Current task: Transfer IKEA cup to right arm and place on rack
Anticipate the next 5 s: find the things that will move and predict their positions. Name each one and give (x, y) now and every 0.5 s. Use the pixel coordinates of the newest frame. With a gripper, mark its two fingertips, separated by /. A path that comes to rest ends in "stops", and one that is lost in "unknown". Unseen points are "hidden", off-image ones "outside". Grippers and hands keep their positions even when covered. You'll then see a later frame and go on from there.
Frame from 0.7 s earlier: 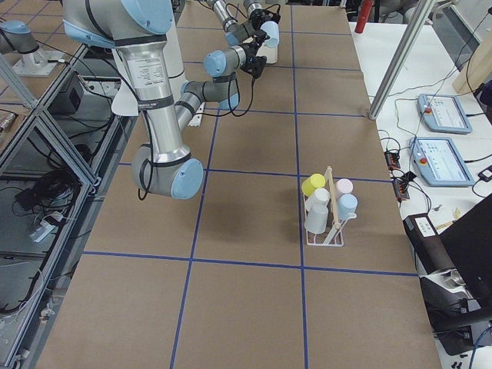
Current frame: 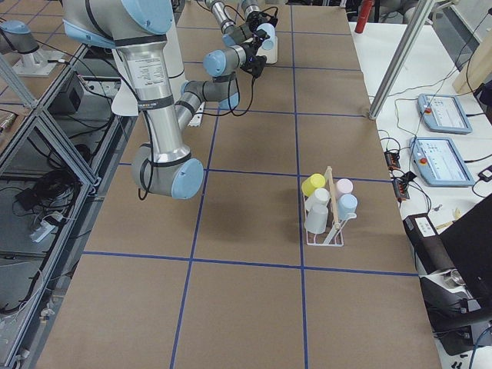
light blue cup: (266, 37) (265, 38) (263, 40) (266, 47) (275, 62) (285, 78) (305, 107) (338, 151) (371, 195) (368, 208) (361, 212)
robot's left gripper: (264, 44)/(264, 44) (261, 48)/(261, 47) (260, 49)/(260, 48) (259, 50)/(260, 47) (258, 55)/(265, 37) (272, 54)/(276, 38) (276, 54)/(278, 40) stops
robot's right gripper: (269, 37)/(261, 56) (269, 36)/(261, 55) (269, 38)/(262, 54) (270, 39)/(264, 52) (271, 40)/(265, 53) (282, 63)/(279, 78) (313, 91)/(312, 107) (361, 129)/(361, 144) (385, 186)/(386, 201) (377, 197)/(378, 213) (369, 202)/(369, 219)

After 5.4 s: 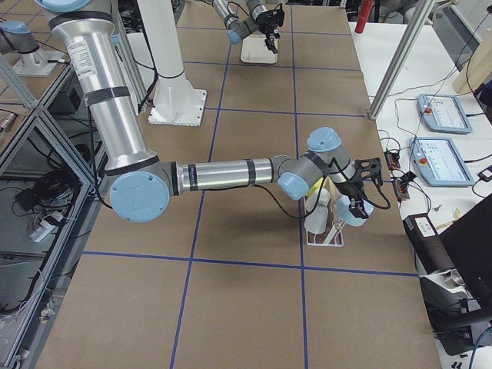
light blue cup: (357, 211) (356, 214) (354, 216) (353, 219) (351, 222) stops
robot's left gripper: (276, 53)/(278, 39) (276, 53)/(278, 40) (276, 54)/(279, 40) (276, 54)/(279, 40) (286, 52)/(285, 44) (299, 22)/(294, 27) outside/(291, 6) outside/(284, 4) stops
robot's right gripper: (365, 202)/(366, 217) (364, 204)/(365, 220) (362, 207)/(363, 222) (359, 202)/(360, 222) (359, 193)/(363, 214) (334, 202)/(342, 225) (292, 219)/(301, 243) (271, 226)/(280, 251) (263, 235)/(272, 261) (259, 239)/(265, 265) (256, 244)/(262, 271)

